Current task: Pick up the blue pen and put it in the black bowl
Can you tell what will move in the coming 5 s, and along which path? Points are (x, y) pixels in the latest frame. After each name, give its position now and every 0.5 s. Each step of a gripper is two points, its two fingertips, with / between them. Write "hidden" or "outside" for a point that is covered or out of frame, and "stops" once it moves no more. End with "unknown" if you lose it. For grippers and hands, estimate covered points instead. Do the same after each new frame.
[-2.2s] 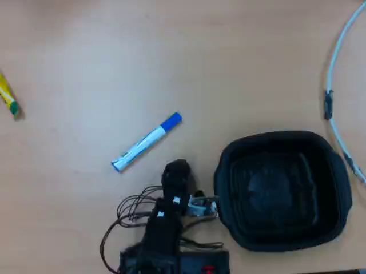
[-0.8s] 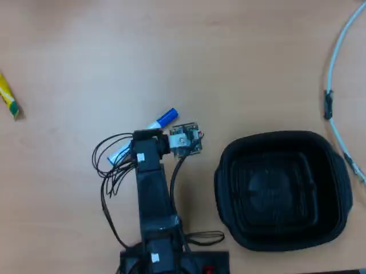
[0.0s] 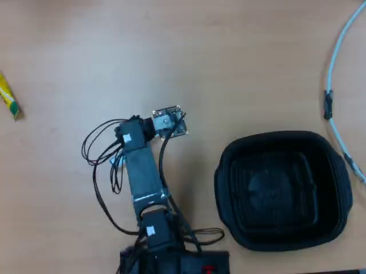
blue and white marker pen: (144, 138) (144, 138) (144, 138) (145, 139) (144, 138) (143, 137) (141, 136) (152, 131) (164, 125) (187, 124) (227, 136)
black robot gripper: (138, 122)/(144, 143) (138, 124)/(144, 144) (139, 124)/(145, 144) (140, 125)/(146, 145) (141, 127)/(145, 144) (140, 129)/(144, 143) (140, 132)/(143, 142) (150, 126)/(152, 137) (159, 120)/(161, 131) (182, 118)/(182, 130) (225, 128)/(220, 139)

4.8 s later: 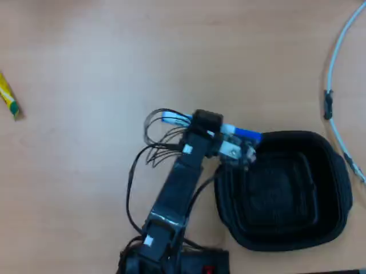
blue and white marker pen: (212, 127) (250, 150) (265, 177) (269, 186) (269, 189) (281, 187) (289, 185) stops
black robot gripper: (208, 120)/(205, 132) (249, 141)/(242, 151) (269, 173)/(259, 178) (273, 182)/(262, 186) (273, 185)/(262, 189) (282, 183)/(264, 190) (282, 152)/(257, 172) (250, 137)/(230, 161) (204, 144)/(195, 162) (167, 151)/(167, 164) (172, 155)/(172, 165)

